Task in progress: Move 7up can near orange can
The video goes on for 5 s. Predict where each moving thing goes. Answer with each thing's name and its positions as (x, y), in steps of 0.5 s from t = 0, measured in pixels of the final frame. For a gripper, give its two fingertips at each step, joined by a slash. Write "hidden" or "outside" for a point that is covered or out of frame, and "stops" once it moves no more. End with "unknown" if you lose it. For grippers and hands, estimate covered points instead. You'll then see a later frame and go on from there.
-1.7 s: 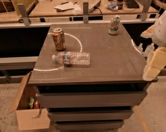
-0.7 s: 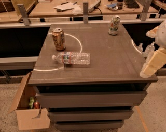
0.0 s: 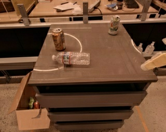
7up can: (114, 25) (114, 25) (114, 25) (114, 25) (114, 25) (114, 25) (114, 25) (115, 25) (115, 25) (115, 24) (111, 24)
robot gripper: (142, 68)/(163, 40) (143, 53)/(160, 39) (139, 46)/(156, 35) (131, 42)/(150, 29) (122, 38)/(141, 24) (112, 33)/(132, 21) (107, 31)/(126, 20) (105, 29)/(120, 20) (107, 28)/(115, 22) (108, 27)/(112, 22) (105, 27)/(108, 22)

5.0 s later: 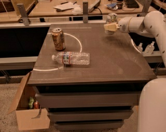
7up can: (111, 24) (105, 27) (102, 29) (97, 31) (89, 33) (82, 35) (77, 37) (73, 40) (70, 40) stops
robot gripper: (105, 27)/(108, 22) (99, 30)/(102, 25) (95, 32)/(99, 26) (91, 34)/(94, 28) (83, 37)/(87, 31) (77, 39)/(80, 32) (71, 42)/(74, 35) (67, 44)/(70, 37) (65, 45)/(67, 37) (66, 50)/(70, 35) (75, 52)/(80, 32)

